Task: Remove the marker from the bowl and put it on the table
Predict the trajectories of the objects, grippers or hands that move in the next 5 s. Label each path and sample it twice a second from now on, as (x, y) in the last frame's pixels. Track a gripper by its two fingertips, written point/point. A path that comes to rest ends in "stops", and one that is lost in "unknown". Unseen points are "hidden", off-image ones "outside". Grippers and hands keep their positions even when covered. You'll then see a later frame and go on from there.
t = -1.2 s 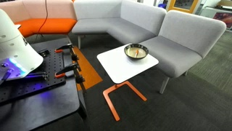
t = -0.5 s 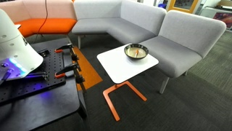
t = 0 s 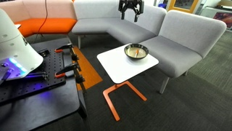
white marker with orange cap: (137, 54) (137, 54) (137, 54) (137, 54) (137, 54) (137, 54) (138, 53) (138, 52) (132, 53) (125, 55) (120, 57)
gripper: (135, 22)/(123, 20) (140, 32)/(129, 30) (140, 33)/(130, 30) (142, 42)/(131, 41) (141, 49)/(131, 47) (139, 53)/(132, 52) (138, 53)/(136, 53) (141, 49)/(140, 48) (136, 50)/(134, 49) (130, 52)/(128, 52) (121, 55)/(120, 55)

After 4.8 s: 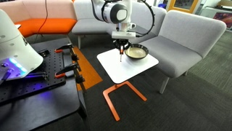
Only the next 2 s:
white marker with orange cap: (121, 56) (119, 59) (117, 64) stops
gripper: (123, 54)/(121, 54) (121, 58)/(119, 57) (119, 63)/(117, 63) (122, 62)/(116, 61) (125, 51)/(114, 49)

